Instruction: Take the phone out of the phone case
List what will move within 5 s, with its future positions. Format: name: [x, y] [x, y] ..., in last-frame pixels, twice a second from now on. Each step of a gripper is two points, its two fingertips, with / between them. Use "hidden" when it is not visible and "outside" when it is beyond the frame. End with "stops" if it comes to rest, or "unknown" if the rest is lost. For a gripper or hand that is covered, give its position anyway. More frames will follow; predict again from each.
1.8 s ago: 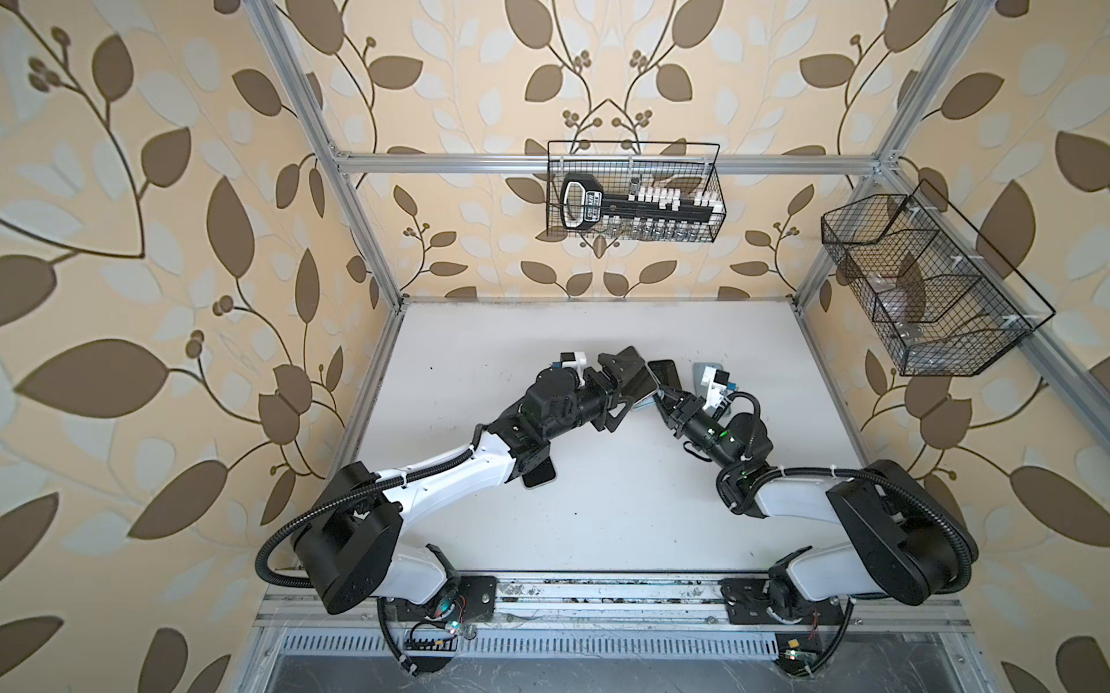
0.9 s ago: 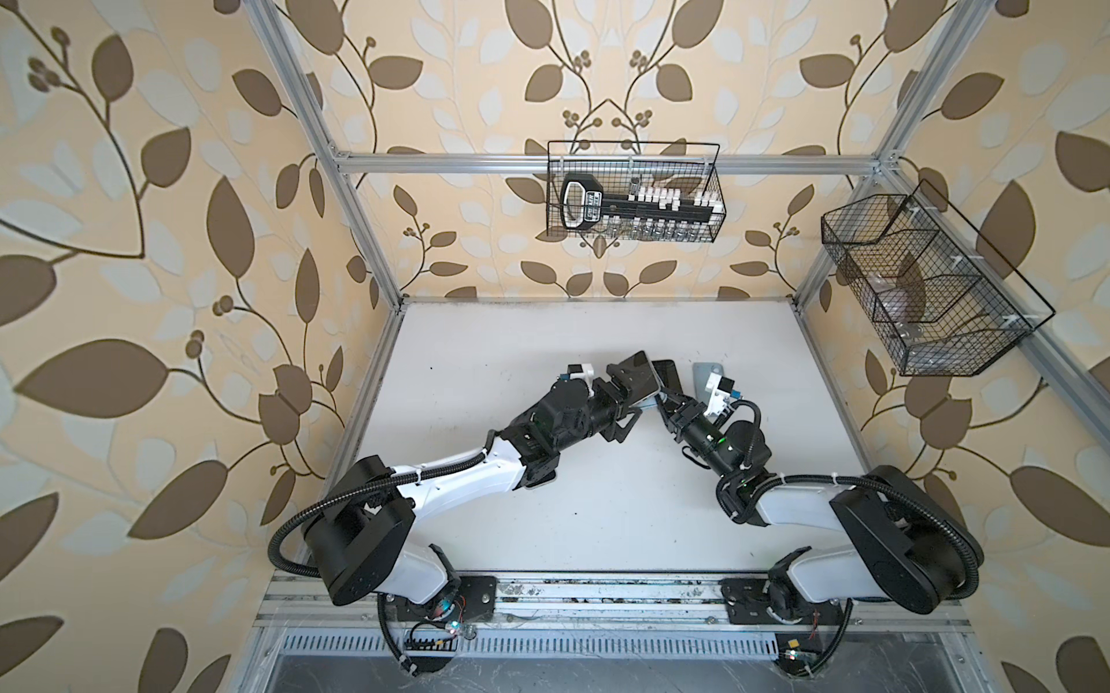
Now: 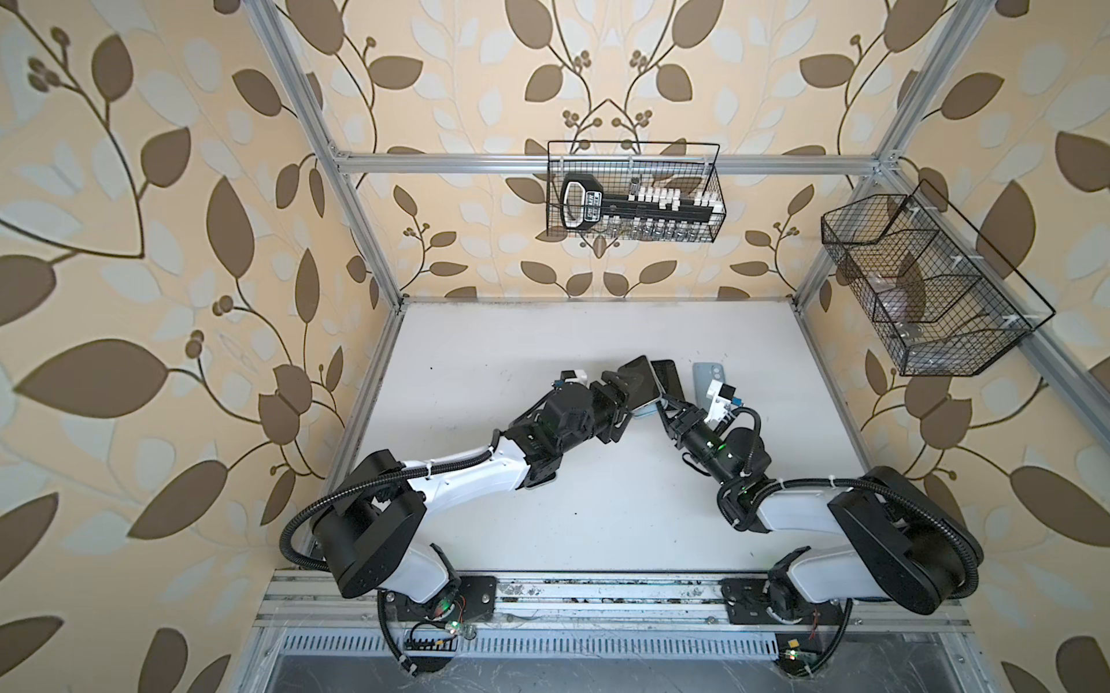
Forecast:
black phone: [636, 383] [636, 381] [635, 379] [642, 367] [638, 343] [583, 341] [541, 345] [539, 353] [564, 390] [575, 399] [587, 409]
light blue phone case: [636, 388] [636, 389] [636, 390] [642, 390] [645, 397] [631, 398] [621, 398] stops
left gripper: [612, 372]/[631, 412] [622, 381]/[633, 406] [631, 390]/[635, 400] [645, 378]/[645, 390] [635, 362]/[636, 372] [581, 360]/[582, 370] [539, 360]/[541, 371] [536, 366]/[536, 376] [560, 398]/[558, 407] [570, 409]/[569, 418] [579, 419]/[579, 429]
right gripper: [661, 398]/[656, 407] [659, 400]/[654, 409] [657, 402]/[652, 411] [661, 398]/[656, 407] [663, 400]/[657, 409] [648, 401]/[644, 410] [638, 400]/[635, 409] [636, 407]/[635, 421] [643, 392]/[638, 416] [667, 394]/[667, 421] [691, 396]/[697, 427]

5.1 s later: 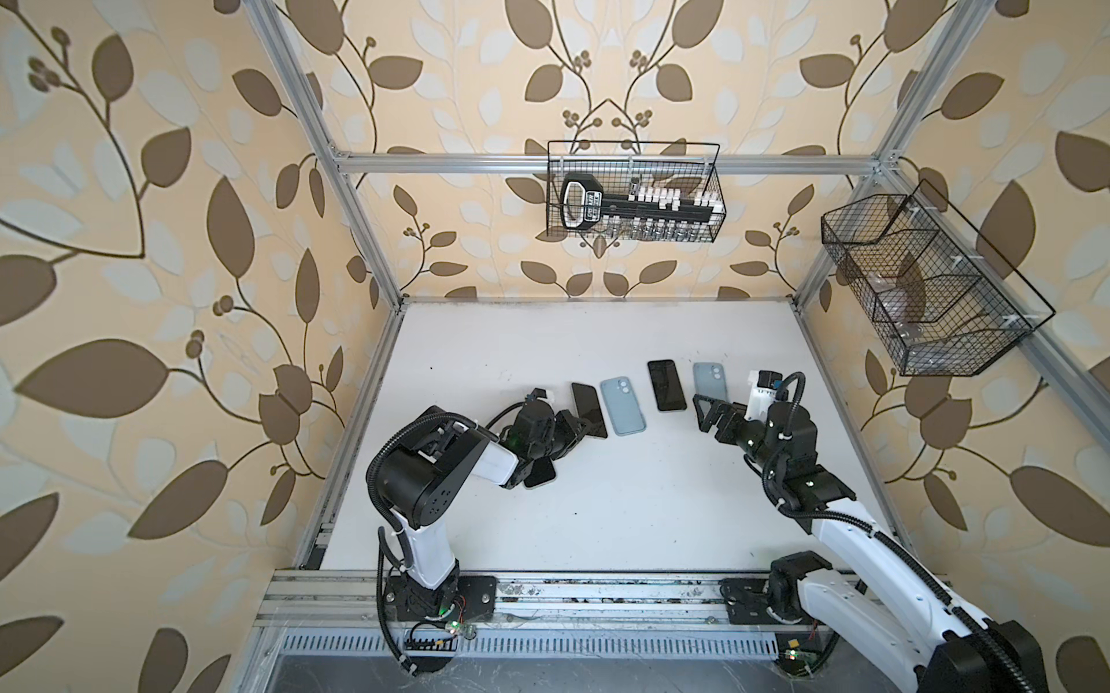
left gripper: [581, 421]/[581, 431] [582, 414]/[584, 427] [584, 408]/[587, 423] [526, 378]/[539, 398] [455, 367]/[476, 391] [427, 388]/[414, 438] [428, 395]/[403, 454] [430, 395]/[406, 452] [432, 395]/[408, 450] [435, 397]/[413, 449] [484, 400]/[463, 444]
right gripper: [696, 397]/[702, 428] [691, 402]/[700, 432] [687, 407]/[698, 435] [641, 412]/[652, 439] [572, 431]/[581, 459] [519, 448]/[530, 479] [506, 456]/[517, 486] [506, 463]/[517, 490] [505, 463]/[517, 490] [508, 463]/[520, 490] [536, 450]/[546, 476]

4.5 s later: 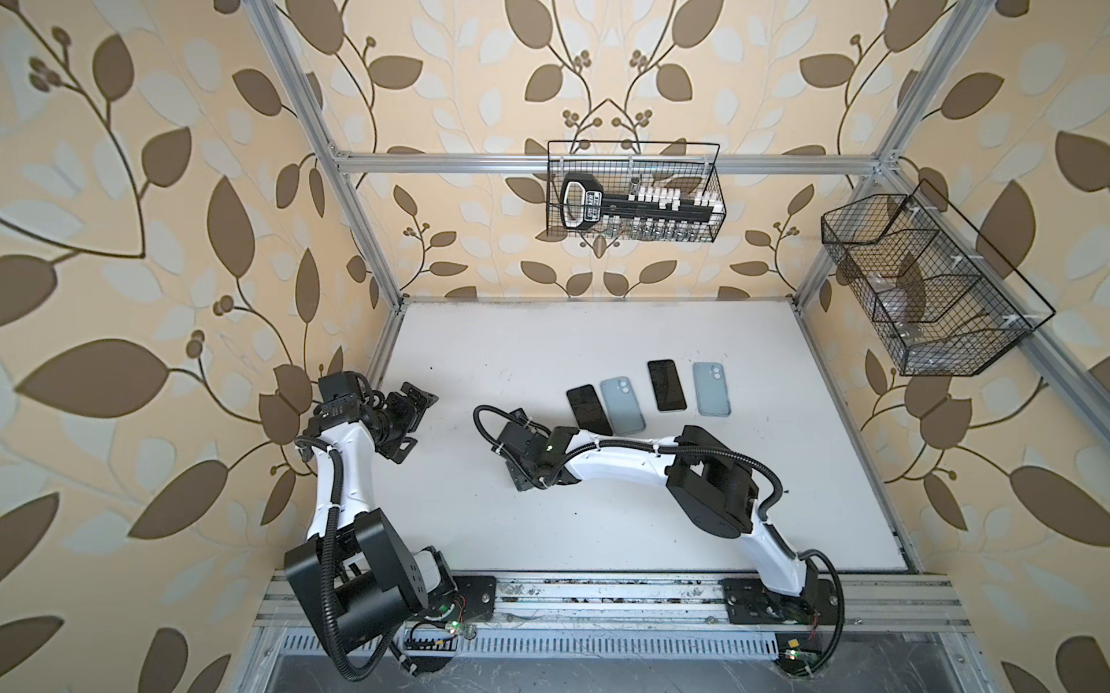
black phone with pale case: [532, 454] [550, 444] [560, 431] [564, 421] [565, 424] [565, 421] [566, 410] [579, 382] [598, 366] stops
left gripper: [435, 397]/[413, 449] [484, 400]/[463, 444] [531, 407]/[510, 442] [543, 398]/[527, 421] [550, 395]/[539, 414] [553, 397]/[544, 413] [553, 392]/[548, 403] [562, 371]/[558, 381] [578, 354]/[575, 367] [586, 350]/[582, 364] [586, 349]/[583, 362]
right gripper: [508, 463]/[520, 490] [536, 450]/[546, 476] [548, 438]/[558, 463] [552, 426]/[562, 450] [552, 429]/[562, 454] [555, 425]/[566, 450] [578, 411]/[590, 441] [612, 405]/[633, 427] [616, 403]/[643, 425] [611, 398]/[636, 423] [606, 395]/[631, 421]

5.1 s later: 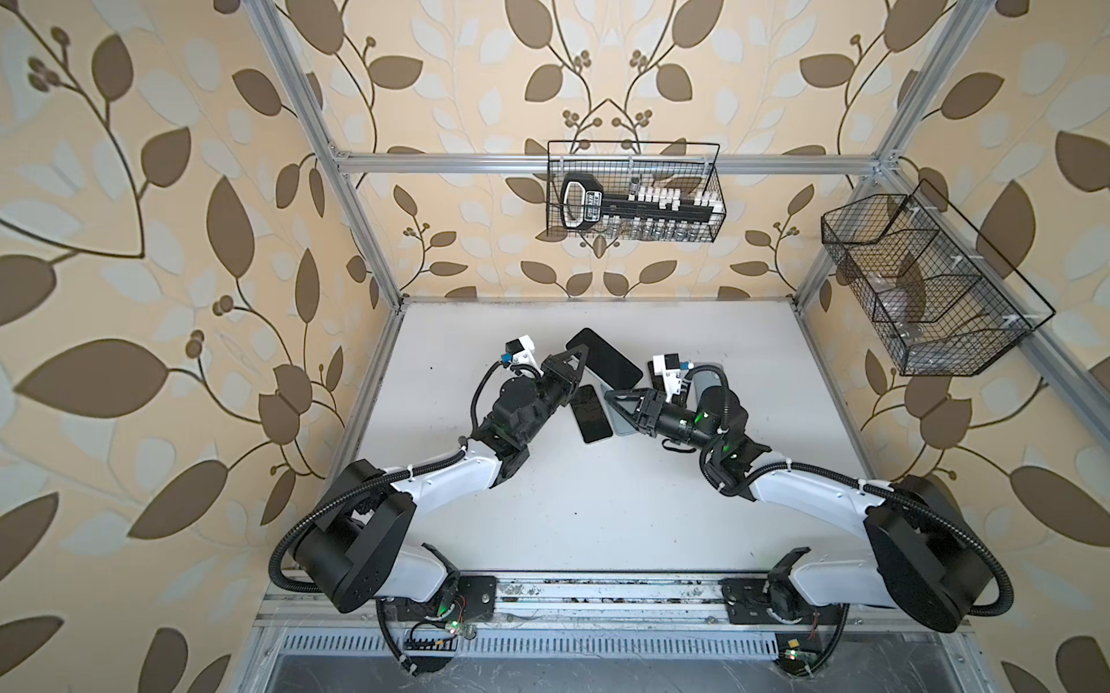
left gripper: [586, 348]/[583, 362] [586, 347]/[582, 361] [585, 347]/[581, 362] [585, 353]/[583, 367] [586, 360]/[584, 372] [587, 349]/[585, 360] [590, 318]/[583, 328] [612, 328]/[602, 339] [620, 324]/[609, 334] stops
right gripper: [605, 395]/[630, 421] [606, 392]/[628, 418] [606, 391]/[626, 416] [602, 393]/[619, 418] [607, 407]/[620, 427] [618, 412]/[626, 428] [638, 405]/[659, 426] [642, 402]/[653, 419] [630, 397]/[622, 421] [626, 398]/[617, 411] [624, 396]/[618, 406]

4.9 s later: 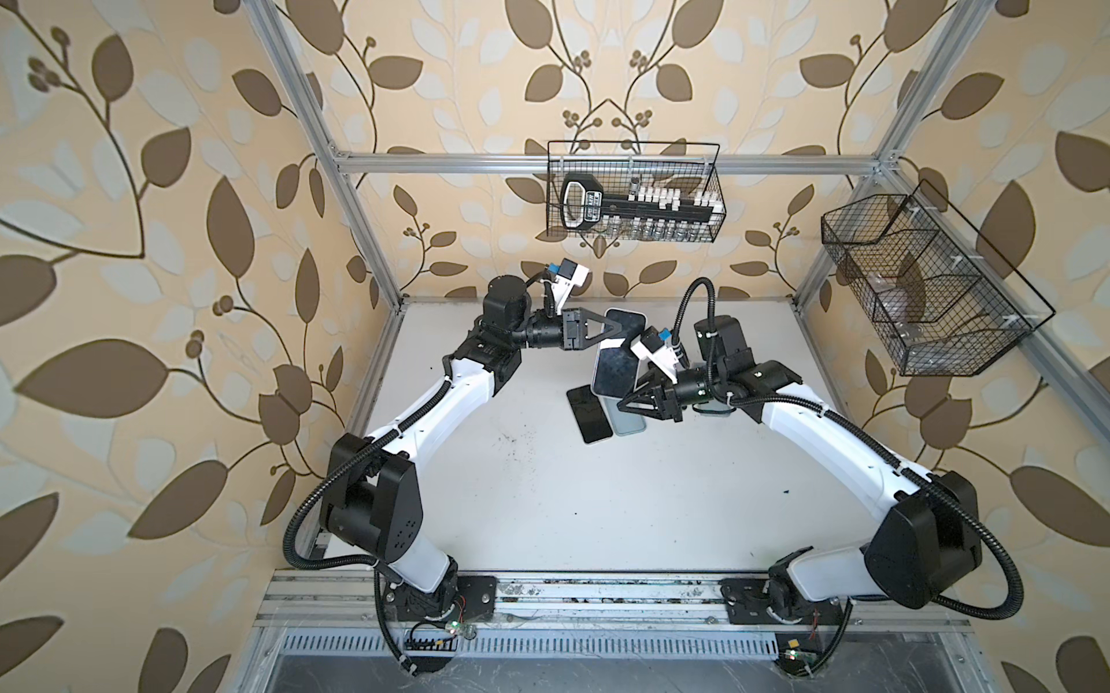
black phone with pale case: [619, 355] [621, 350] [619, 350] [619, 350] [621, 352] [626, 359] [614, 349] [585, 350] [568, 354] [571, 349] [590, 355]
left gripper: [621, 326]/[610, 334] [621, 322]/[612, 331] [619, 321]/[610, 329] [621, 321]/[612, 329] [621, 322]/[612, 331] [625, 328]/[617, 337] [610, 318]/[603, 328] [571, 329]/[565, 340] [547, 340]/[545, 352] [550, 336]/[548, 348] [567, 341]/[566, 353]
right gripper: [624, 397]/[617, 407] [624, 395]/[619, 404] [626, 395]/[621, 404] [624, 397]/[619, 405] [624, 395]/[619, 402] [638, 396]/[629, 408] [654, 385]/[640, 412] [665, 378]/[648, 408] [661, 383]/[653, 405] [646, 389]/[655, 405] [628, 383]/[641, 402]

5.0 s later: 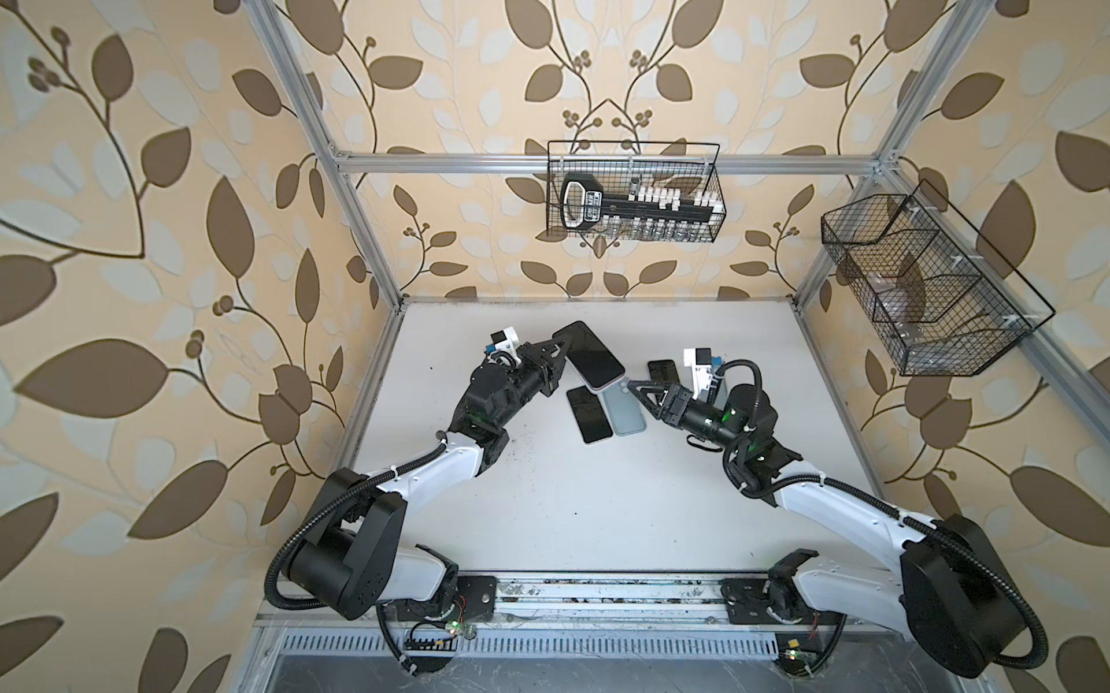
black phone with pale case: [590, 355] [593, 355] [593, 350] [600, 346] [608, 348] [613, 347] [616, 352] [618, 352] [619, 353] [617, 356] [610, 357]
left gripper: [567, 341]/[565, 353] [573, 339]/[569, 351] [574, 334]/[571, 346] [581, 331]/[578, 343] [591, 332]/[587, 344] [597, 330]/[592, 342] [600, 334]/[593, 347] [600, 334]/[594, 348] [596, 330]/[591, 353] [589, 328]/[581, 362] [588, 343]/[579, 386]
right gripper: [628, 383]/[642, 402] [626, 379]/[638, 396] [623, 376]/[635, 393] [629, 371]/[634, 386] [637, 371]/[635, 383] [642, 371]/[639, 382] [646, 374]/[642, 384] [648, 374]/[644, 383] [647, 372]/[643, 381] [642, 371]/[638, 380] [635, 371]/[631, 379]

